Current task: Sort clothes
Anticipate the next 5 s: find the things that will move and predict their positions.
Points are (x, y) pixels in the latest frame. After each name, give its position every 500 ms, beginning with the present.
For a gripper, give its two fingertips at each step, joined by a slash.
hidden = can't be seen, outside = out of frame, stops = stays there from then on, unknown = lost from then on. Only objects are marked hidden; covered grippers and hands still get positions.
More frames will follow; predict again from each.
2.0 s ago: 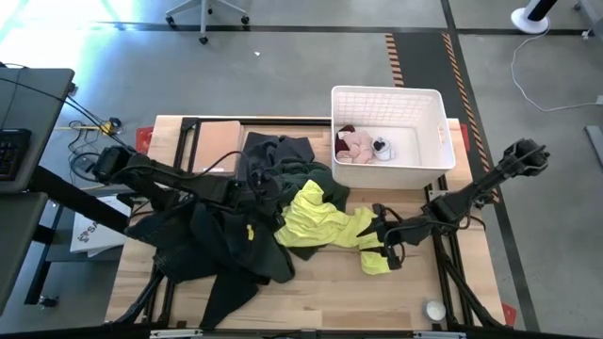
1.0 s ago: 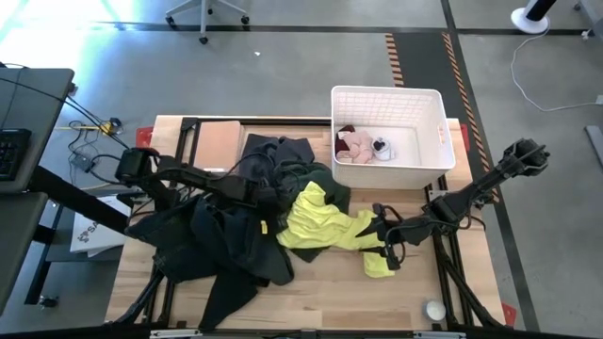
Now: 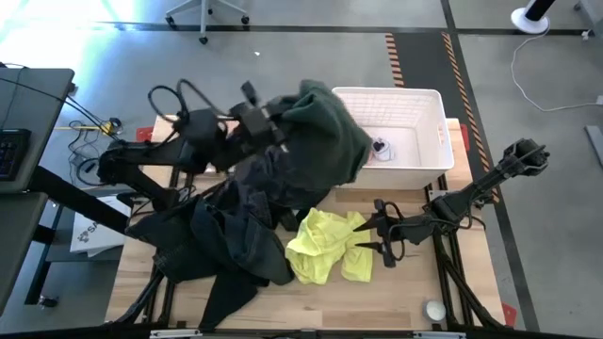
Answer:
dark green garment: (321, 134) (366, 118) (373, 104) (369, 114) (365, 125) (365, 133) stops
robot's left gripper: (311, 102)/(312, 104) (359, 77)/(360, 79) (371, 78)/(375, 83) (372, 84)/(379, 95) (364, 87)/(370, 92) (363, 114)/(368, 117) (354, 129)/(358, 131) (359, 129)/(363, 132) (354, 130)/(357, 134) (325, 142)/(330, 151) (306, 192)/(311, 201)
robot's right gripper: (355, 246)/(354, 233) (357, 257)/(355, 244) (354, 259)/(353, 245) (354, 259)/(352, 245) (352, 252)/(351, 239) (349, 247)/(349, 234) (358, 222)/(360, 208) (371, 152)/(377, 141) (375, 126)/(382, 119) (382, 124)/(390, 115) (391, 173)/(390, 160)

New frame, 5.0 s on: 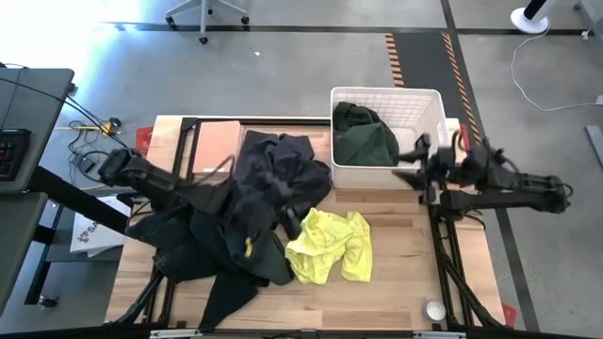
yellow shirt: (329, 246) (329, 246) (329, 246) (329, 246) (330, 248) (340, 236) (410, 69) (408, 99) (405, 129) (401, 137) (403, 138)
robot's left gripper: (306, 192)/(311, 201) (288, 207)/(295, 216) (280, 209)/(287, 217) (278, 209)/(285, 216) (278, 210)/(285, 217) (278, 212)/(285, 220) (278, 211)/(285, 218) stops
robot's right gripper: (391, 173)/(390, 160) (354, 233)/(348, 220) (325, 245)/(318, 228) (325, 246)/(319, 229) (326, 250)/(324, 246) (343, 222)/(342, 218) (427, 81)/(432, 77) (420, 98)/(424, 94) (403, 125)/(406, 121) (398, 137)/(403, 130) (387, 127)/(395, 115)

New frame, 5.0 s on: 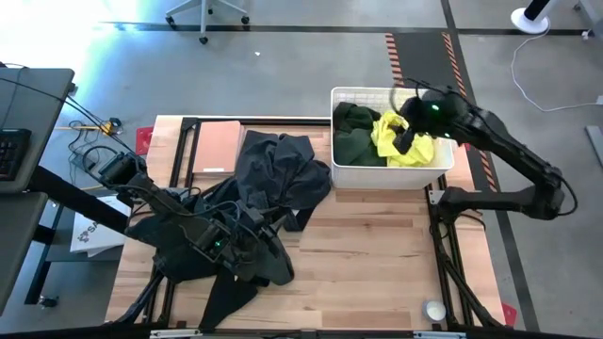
dark gray drawstring shorts: (282, 177) (282, 177) (283, 178) (285, 179) (286, 167) (287, 152) (287, 137) (323, 122) (358, 106) (377, 106) (375, 126)
robot's left gripper: (280, 207)/(287, 214) (288, 194)/(296, 200) (274, 158)/(284, 162) (266, 165)/(280, 171) (278, 184)/(283, 187) (280, 169)/(281, 170) (290, 116)/(292, 118) (313, 44)/(315, 46) (369, 49)/(370, 50) (377, 87)/(379, 90) (358, 118)/(363, 124)
robot's right gripper: (387, 127)/(395, 115) (379, 208)/(376, 193) (372, 237)/(369, 222) (371, 236)/(368, 221) (370, 235)/(368, 219) (370, 233)/(368, 218) (370, 233)/(368, 218) (369, 230)/(368, 215) (369, 230)/(368, 215) (369, 230)/(368, 215) (369, 224)/(370, 209)

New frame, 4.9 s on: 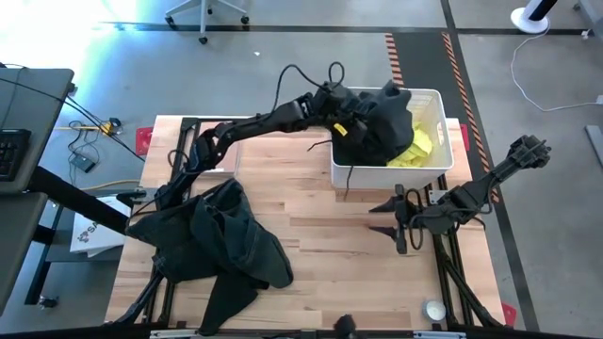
dark gray drawstring shorts: (375, 125) (373, 126) (372, 127) (379, 130) (387, 132) (390, 132) (390, 132) (393, 132) stops
robot's left gripper: (366, 117)/(371, 122) (334, 128)/(339, 136) (299, 160)/(306, 167) (295, 192)/(303, 198) (294, 191)/(302, 198) (295, 188)/(303, 195) (294, 189)/(302, 196) (293, 199)/(300, 206) (292, 200)/(299, 207) (269, 219)/(275, 229) (240, 228)/(246, 234)
robot's right gripper: (369, 228)/(369, 212) (370, 203)/(373, 188) (356, 170)/(359, 156) (358, 139)/(364, 129) (381, 156)/(387, 147) (373, 134)/(380, 124) (358, 143)/(363, 134) (371, 144)/(379, 137) (375, 125)/(382, 115) (368, 166)/(370, 152) (354, 215)/(353, 201)

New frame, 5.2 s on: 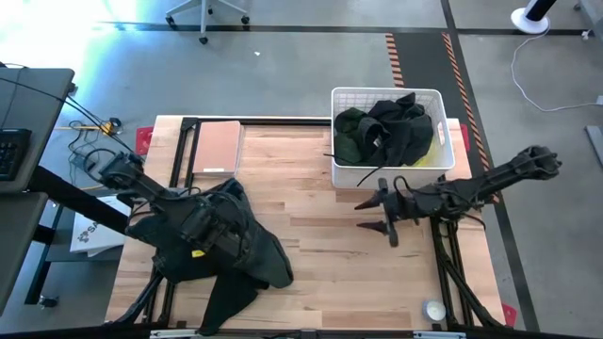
dark blue jeans: (216, 246) (219, 248) (234, 252) (269, 248) (299, 246) (295, 246) (270, 248) (256, 249) (258, 251) (275, 252) (275, 252)
robot's left gripper: (230, 218)/(234, 222) (221, 228)/(233, 237) (247, 245)/(256, 251) (289, 236)/(291, 238) (318, 232)/(318, 232) (302, 242)/(302, 242) (259, 251)/(259, 251) (212, 267)/(215, 270) (239, 248)/(241, 250) (254, 260)/(254, 260) (225, 222)/(226, 222)
robot's right gripper: (357, 225)/(355, 210) (358, 227)/(355, 211) (358, 227)/(355, 212) (357, 225)/(355, 209) (355, 226)/(353, 211) (353, 234)/(350, 220) (352, 234)/(349, 219) (351, 247)/(347, 231) (344, 250)/(340, 235) (324, 236)/(326, 223) (330, 232)/(334, 219)

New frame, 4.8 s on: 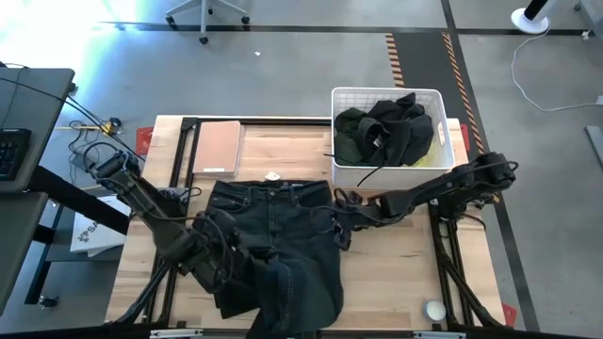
dark blue jeans: (275, 252) (275, 252) (275, 252) (275, 252) (275, 252) (277, 254) (283, 258) (288, 263) (291, 265) stops
robot's left gripper: (241, 230)/(241, 230) (213, 217)/(220, 219) (210, 214)/(219, 216) (206, 211)/(216, 214) (203, 210)/(212, 212) (226, 208)/(227, 209) (284, 201)/(284, 201) (298, 205)/(298, 205) (300, 239)/(300, 239) (295, 246)/(295, 247) (304, 229)/(304, 229)
robot's right gripper: (327, 230)/(331, 218) (330, 233)/(333, 220) (331, 236)/(334, 223) (333, 240)/(336, 228) (332, 243)/(334, 230) (334, 245)/(337, 233) (322, 244)/(322, 243) (314, 218)/(314, 218) (299, 224)/(299, 224) (306, 239)/(307, 230) (347, 231)/(348, 219)

